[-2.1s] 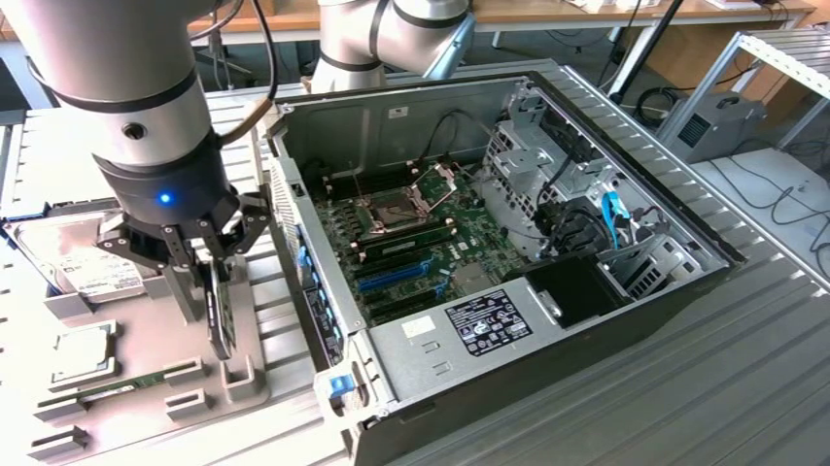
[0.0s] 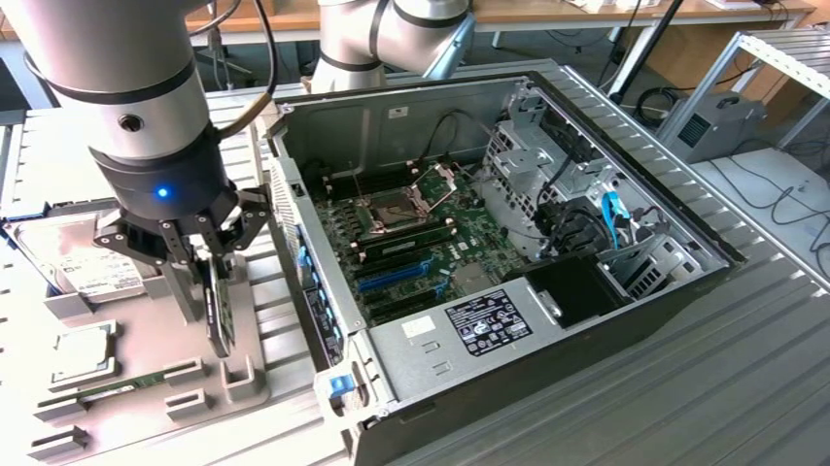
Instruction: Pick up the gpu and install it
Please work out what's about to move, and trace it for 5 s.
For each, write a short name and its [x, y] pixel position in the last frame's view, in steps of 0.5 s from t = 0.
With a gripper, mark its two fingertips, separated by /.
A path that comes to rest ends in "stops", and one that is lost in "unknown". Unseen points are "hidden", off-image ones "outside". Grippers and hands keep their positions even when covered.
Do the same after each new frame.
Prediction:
gripper: [223, 272]/[205, 276] [223, 271]/[205, 275] [222, 270]/[204, 273] [222, 268]/[204, 272] [221, 267]/[203, 271] [221, 266]/[203, 270] [221, 266]/[202, 269] [221, 264]/[202, 268] [220, 264]/[202, 267] [219, 261]/[201, 265] [217, 255]/[198, 259]

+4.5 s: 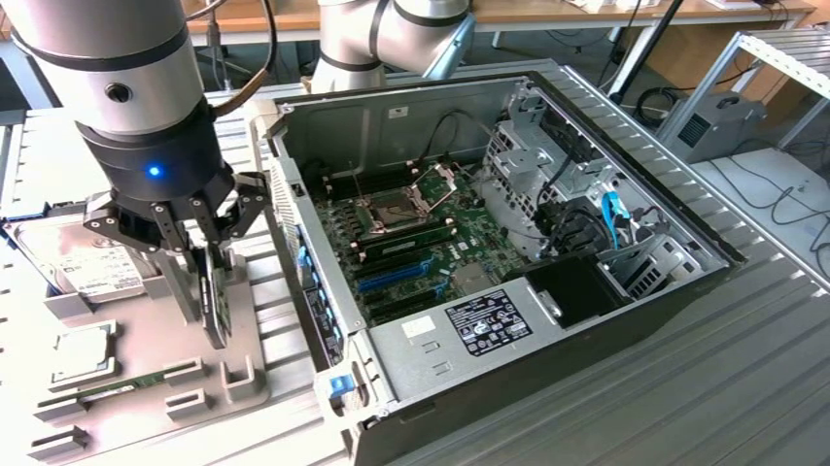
graphics card: [214, 295] [213, 291] [211, 287] [210, 283] stops
gripper: [219, 261]/[201, 265] [217, 255]/[198, 259] [216, 252]/[197, 255] [215, 249]/[195, 252] stops

